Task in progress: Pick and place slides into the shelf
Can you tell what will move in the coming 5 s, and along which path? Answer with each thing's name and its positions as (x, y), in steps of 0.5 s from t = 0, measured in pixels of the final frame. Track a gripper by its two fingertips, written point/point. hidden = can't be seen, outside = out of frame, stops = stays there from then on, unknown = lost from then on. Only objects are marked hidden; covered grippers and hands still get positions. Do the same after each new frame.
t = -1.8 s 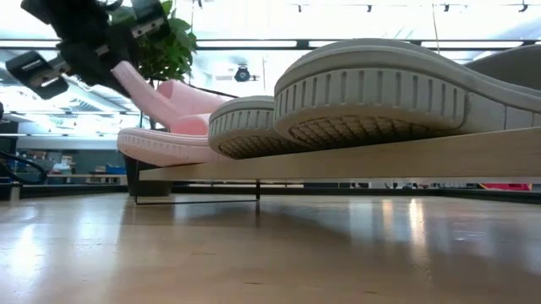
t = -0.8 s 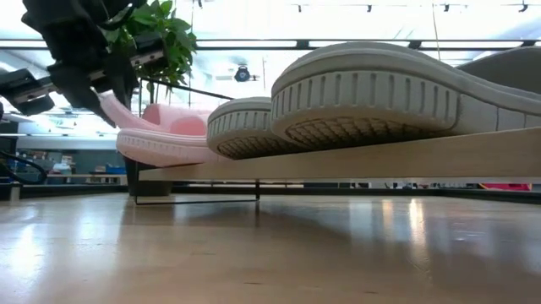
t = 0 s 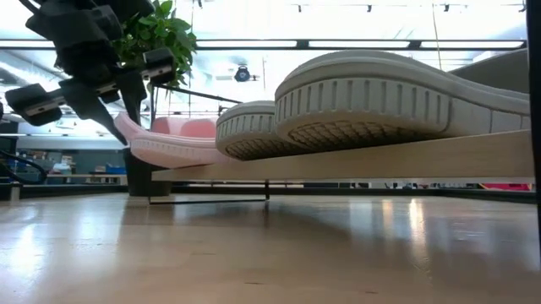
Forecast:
pink slide sandal: (173, 138) (172, 138) (172, 139) (172, 139) (175, 140) (179, 142) (179, 142) (180, 143) (181, 145) (183, 148) (187, 150)
left gripper: (127, 145)/(139, 132) (109, 146)/(139, 134) (94, 148)/(140, 137) (95, 142)/(147, 132) (114, 117)/(159, 108) (137, 99)/(170, 89) (147, 130)/(175, 122) (154, 135)/(179, 128) (157, 138)/(181, 130) (158, 138)/(184, 130) (161, 128)/(188, 121)

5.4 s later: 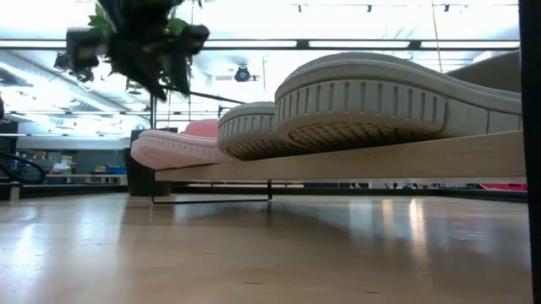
left gripper: (165, 101)/(188, 97) (167, 36)/(178, 32) (136, 25)/(148, 14) (123, 26)/(135, 21) (119, 32)/(131, 28) (119, 41)/(131, 38) (118, 55)/(130, 53) (112, 65)/(124, 62) stops
right gripper: outside outside outside outside outside outside outside outside (398, 32)/(403, 35) (425, 57)/(429, 61) (437, 66)/(441, 70)

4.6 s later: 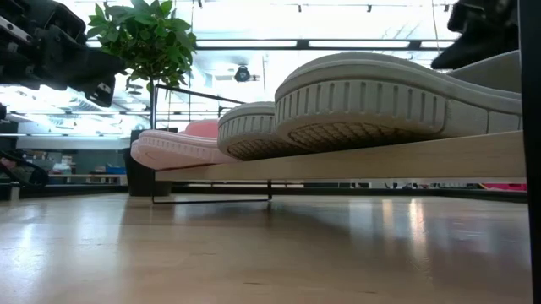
right gripper: (430, 64)/(434, 68) (439, 66)/(443, 70) (441, 69)/(445, 72) stops

